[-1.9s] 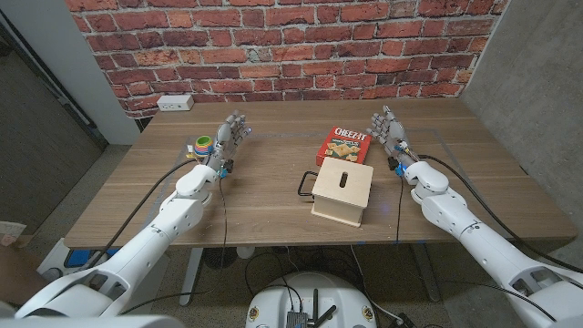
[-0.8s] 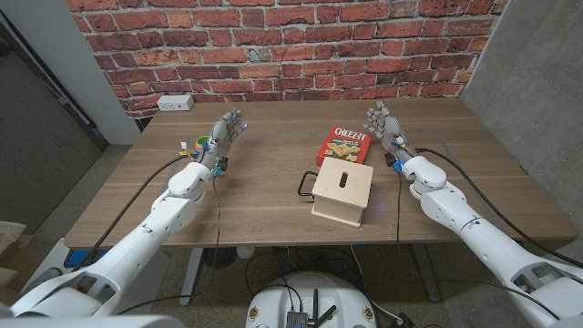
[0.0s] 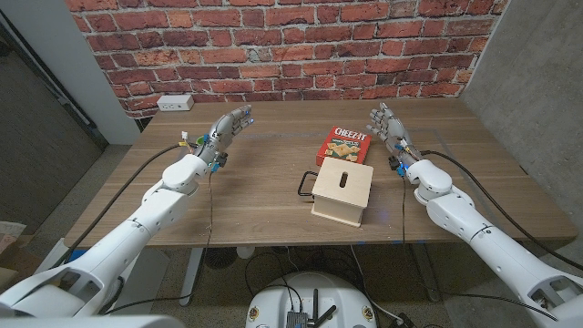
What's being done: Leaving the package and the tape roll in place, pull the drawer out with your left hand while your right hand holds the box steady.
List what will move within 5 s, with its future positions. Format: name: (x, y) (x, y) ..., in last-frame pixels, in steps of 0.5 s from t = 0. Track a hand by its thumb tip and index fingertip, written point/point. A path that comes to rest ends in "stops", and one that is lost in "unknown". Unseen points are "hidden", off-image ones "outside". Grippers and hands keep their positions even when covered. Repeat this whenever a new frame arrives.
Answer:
left robot hand: (232, 117)/(248, 106) (242, 113)/(261, 104) (251, 113)/(272, 105) (261, 115)/(281, 108) (268, 123)/(287, 114) (270, 135)/(289, 123) (269, 142)/(291, 131) (268, 150)/(292, 141) (265, 153)/(293, 146) (265, 156)/(295, 149) (266, 160)/(297, 153)
right robot hand: (380, 118)/(382, 104) (381, 119)/(383, 105) (380, 121)/(383, 106) (379, 121)/(382, 106) (378, 123)/(381, 106) (375, 128)/(381, 107) (374, 130)/(383, 108) (374, 130)/(383, 108) (375, 130)/(384, 110) (377, 132)/(385, 112) (379, 134)/(386, 114)

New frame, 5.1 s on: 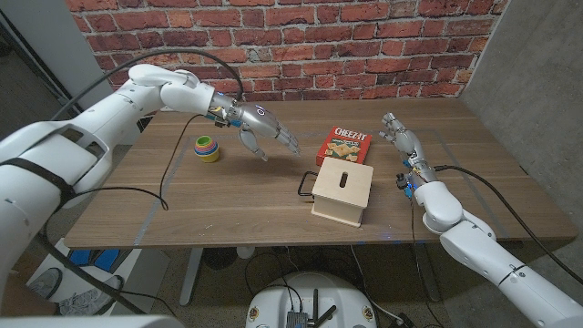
left robot hand: (266, 160)/(298, 154) (268, 168)/(302, 165) (269, 172)/(302, 171) (272, 176)/(303, 176) (275, 181)/(303, 182) (278, 184)/(304, 187) (276, 184)/(301, 187) (276, 186)/(301, 189) (279, 186)/(303, 190) stops
right robot hand: (380, 134)/(386, 115) (380, 135)/(385, 117) (380, 137)/(385, 118) (381, 137)/(386, 119) (382, 137)/(387, 119) (383, 138)/(387, 119) (382, 137)/(386, 119) (379, 135)/(383, 118) (377, 134)/(381, 117) (374, 134)/(377, 118) (372, 136)/(372, 120)

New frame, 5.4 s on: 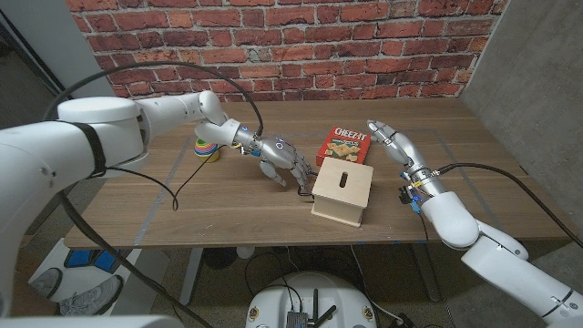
right robot hand: (371, 137)/(368, 122) (360, 138)/(365, 129) (353, 147)/(362, 134) (348, 158)/(359, 141) (345, 170)/(353, 149) (342, 178)/(350, 156) (339, 184)/(348, 162) (337, 189)/(346, 166) (336, 191)/(345, 170) (337, 194)/(345, 172) (338, 196)/(345, 174)

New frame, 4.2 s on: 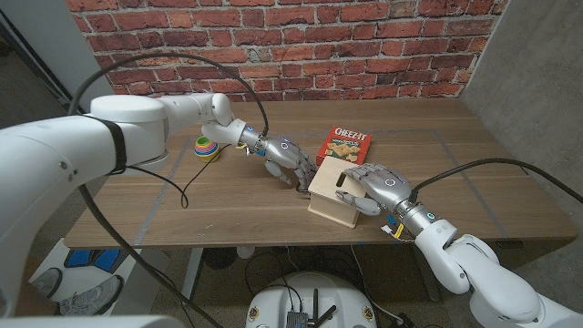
wooden drawer with red front and black handle: (333, 189) (333, 189) (333, 189) (332, 188) (329, 188) (327, 187) (324, 186) (321, 185) (319, 185) (316, 184) (313, 183)
left robot hand: (291, 183)/(303, 190) (290, 184)/(303, 191) (290, 184)/(303, 191) (288, 183)/(301, 190) (286, 182)/(298, 188) (283, 180)/(296, 188) (280, 179)/(292, 186) (276, 177)/(288, 185) (274, 177)/(286, 184) (271, 177)/(283, 184) (269, 176)/(280, 184)

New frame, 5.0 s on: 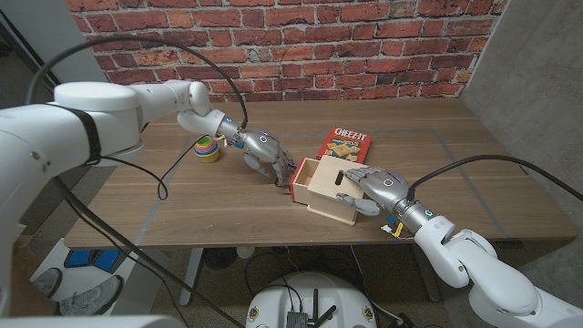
wooden drawer with red front and black handle: (313, 183) (310, 183) (307, 182) (303, 181) (299, 179) (297, 179) (296, 179) (293, 179) (290, 179) stops
left robot hand: (269, 176)/(280, 184) (265, 175)/(277, 184) (262, 175)/(274, 183) (259, 174)/(271, 183) (256, 171)/(266, 181) (254, 169)/(265, 180) (253, 168)/(264, 179) (251, 166)/(262, 178) (248, 165)/(260, 176) (247, 163)/(259, 172) (247, 161)/(260, 168)

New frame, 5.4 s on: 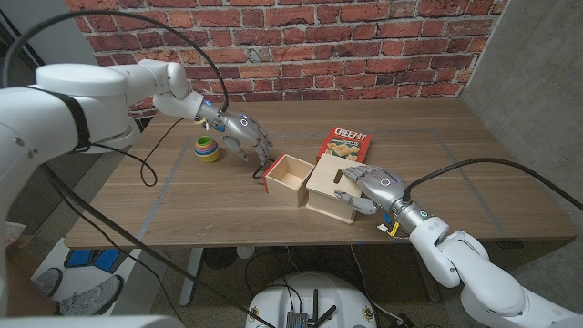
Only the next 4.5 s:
left robot hand: (248, 160)/(263, 165) (249, 160)/(262, 162) (250, 157)/(264, 157) (252, 155)/(267, 153) (253, 151)/(269, 148) (253, 144)/(268, 141) (254, 142)/(267, 137) (258, 139)/(268, 131) (260, 134)/(267, 123) (259, 128)/(262, 117)
right robot hand: (334, 193)/(342, 170) (335, 192)/(342, 169) (336, 188)/(343, 167) (338, 184)/(345, 163) (339, 178)/(347, 157) (341, 168)/(350, 146) (345, 161)/(354, 140) (350, 153)/(358, 133) (353, 143)/(360, 126) (356, 137)/(363, 121)

